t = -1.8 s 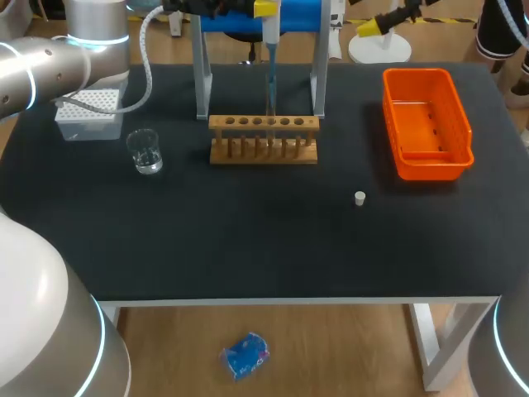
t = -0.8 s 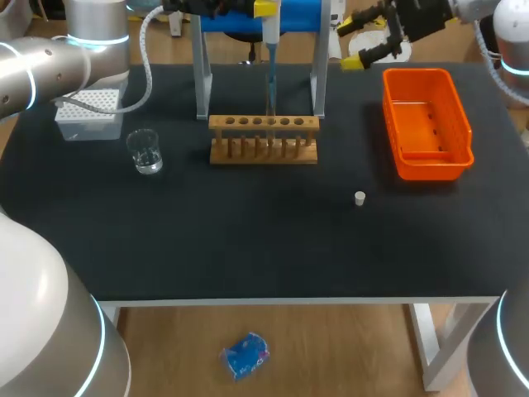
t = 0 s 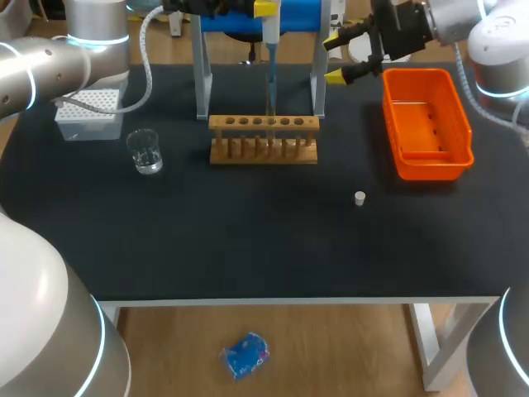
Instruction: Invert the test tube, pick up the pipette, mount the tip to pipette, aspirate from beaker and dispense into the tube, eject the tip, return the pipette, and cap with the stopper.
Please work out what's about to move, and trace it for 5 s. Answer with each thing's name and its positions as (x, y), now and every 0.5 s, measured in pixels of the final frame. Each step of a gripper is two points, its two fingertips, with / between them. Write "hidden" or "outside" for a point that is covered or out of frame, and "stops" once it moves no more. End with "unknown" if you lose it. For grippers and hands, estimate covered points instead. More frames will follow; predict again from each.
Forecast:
white and blue pipette: (271, 21) (271, 21) (271, 21) (272, 19) (273, 16) (273, 13) (274, 9) (273, 3) stops
clear pipette tip: (273, 96) (273, 96) (273, 96) (273, 95) (273, 91) (274, 87) (273, 83) (272, 77) (271, 68) (268, 49) (272, 28)
robot's left gripper: outside/(277, 5) outside/(277, 5) outside/(277, 5) outside/(278, 4) outside/(279, 1) outside outside outside outside outside outside
robot's right gripper: (323, 78)/(321, 50) (319, 90)/(317, 60) (317, 97)/(314, 67) stops

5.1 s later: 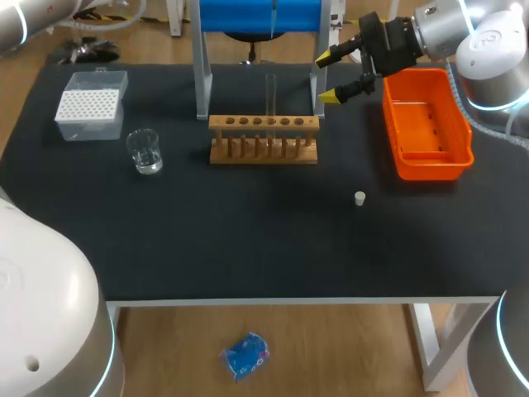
white and blue pipette: (274, 0) (284, 0) (294, 0) (302, 0) (309, 0) (312, 0) (319, 17) (323, 37) (322, 53) (320, 68) (319, 73)
clear pipette tip: (273, 24) (282, 21) (292, 17) (296, 35) (298, 59) (299, 71) (305, 98) (309, 122) (309, 133) (309, 145) (308, 148)
robot's left gripper: outside outside outside outside outside outside outside (344, 26)/(344, 36) (339, 45)/(339, 55) (332, 51)/(333, 60) (329, 52)/(330, 62)
robot's right gripper: (317, 98)/(314, 68) (318, 94)/(315, 63) (339, 72)/(334, 38) (354, 80)/(350, 45) (359, 113)/(354, 77) (359, 117)/(356, 80) (355, 126)/(351, 91) (353, 129)/(348, 92) (347, 111)/(341, 75) (324, 97)/(318, 65) (308, 96)/(302, 64)

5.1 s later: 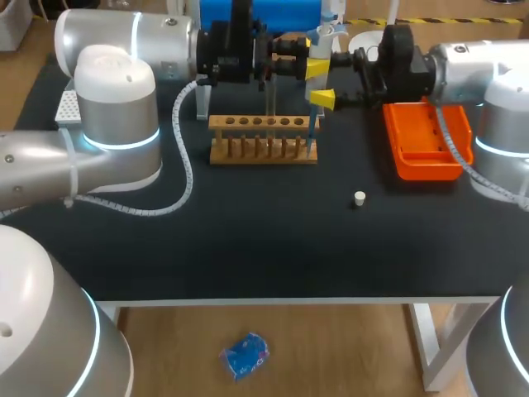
white and blue pipette: (318, 74) (318, 75) (318, 75) (318, 75) (323, 75) (363, 72) (411, 59) (438, 58) (459, 60) stops
clear pipette tip: (308, 148) (308, 150) (309, 150) (309, 150) (313, 150) (346, 147) (390, 129) (415, 125) (436, 125) stops
robot's left gripper: (329, 52)/(330, 62) (328, 54)/(329, 64) (327, 55)/(328, 64) (327, 55)/(328, 65) (317, 36)/(323, 70) (315, 37)/(322, 72) (315, 37)/(322, 72) (315, 37)/(322, 72) (315, 37)/(322, 72) (315, 37)/(322, 72) (317, 31)/(325, 66)
robot's right gripper: (306, 94)/(301, 65) (303, 88)/(299, 68) (302, 84)/(300, 73) (302, 84)/(301, 75) (307, 83)/(305, 74) (350, 79)/(348, 70) (395, 68)/(394, 59) (432, 61)/(432, 52) (446, 62)/(446, 54) stops

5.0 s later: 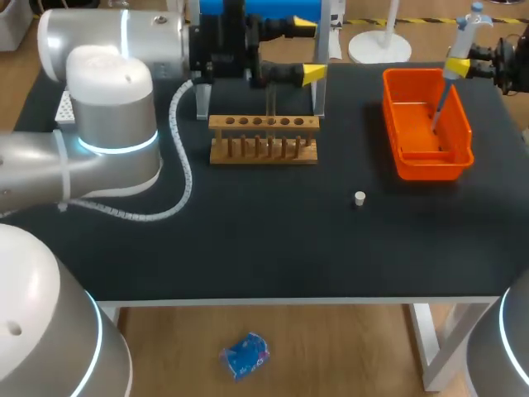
robot's left gripper: (317, 31)/(325, 66) outside/(369, 31) outside/(423, 22) outside/(431, 21) (418, 6)/(437, 32) (417, 3)/(436, 30) (419, 4)/(437, 31) outside/(445, 14) outside (462, 2)/(462, 2) (465, 5)/(465, 5)

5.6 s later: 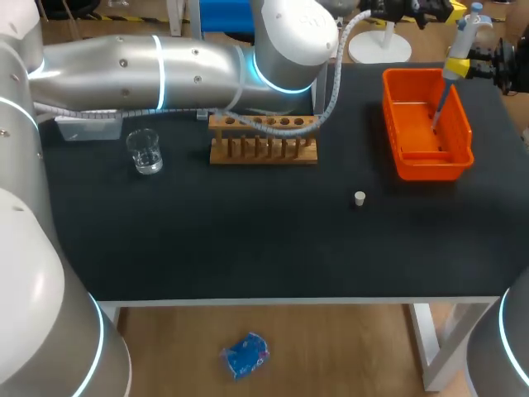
white and blue pipette: (457, 58) (457, 59) (457, 59) (457, 60) (457, 62) (457, 62) (458, 61) (457, 58) (455, 53) (451, 47) (447, 40)
robot's left gripper: (466, 10)/(466, 10) (465, 12)/(465, 12) (466, 14)/(466, 14) (466, 15)/(466, 15) (466, 17)/(466, 17) (464, 19)/(465, 19) (463, 21)/(463, 21) (463, 6)/(463, 6) outside outside/(416, 2) (388, 8)/(394, 23)
robot's right gripper: (444, 61)/(444, 53) (444, 61)/(444, 53) (444, 62)/(444, 54) (444, 63)/(444, 55) (444, 64)/(444, 56) (444, 65)/(444, 57) (444, 65)/(444, 57) (444, 61)/(444, 53) (444, 60)/(444, 52) (444, 47)/(444, 38) (430, 39)/(428, 30)

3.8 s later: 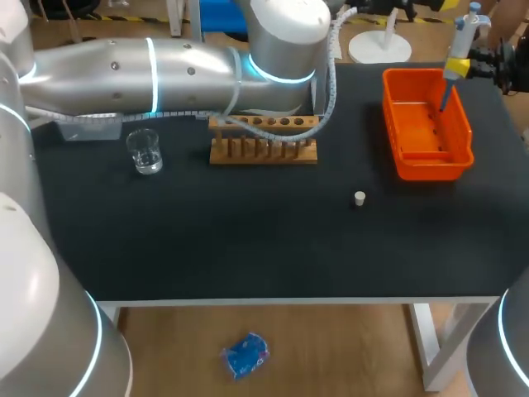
white and blue pipette: (457, 56) (453, 49) (448, 42) (444, 36) (423, 54) (389, 76) (348, 98) (330, 105) (319, 106) (298, 103) (284, 95)
robot's left gripper: outside outside (398, 4)/(401, 11) (381, 1)/(393, 30) outside/(382, 31) (328, 31)/(344, 62) (294, 49)/(308, 81) (273, 57)/(288, 89) (275, 60)/(289, 92) (277, 64)/(289, 96) (280, 65)/(292, 97)
robot's right gripper: (444, 61)/(444, 53) (445, 52)/(444, 43) (437, 41)/(435, 31) (430, 40)/(429, 30) (414, 57)/(412, 48) (374, 84)/(371, 75) (333, 105)/(331, 95) (314, 115)/(310, 106) (307, 121)/(303, 112) (288, 111)/(284, 102) (271, 106)/(266, 97)

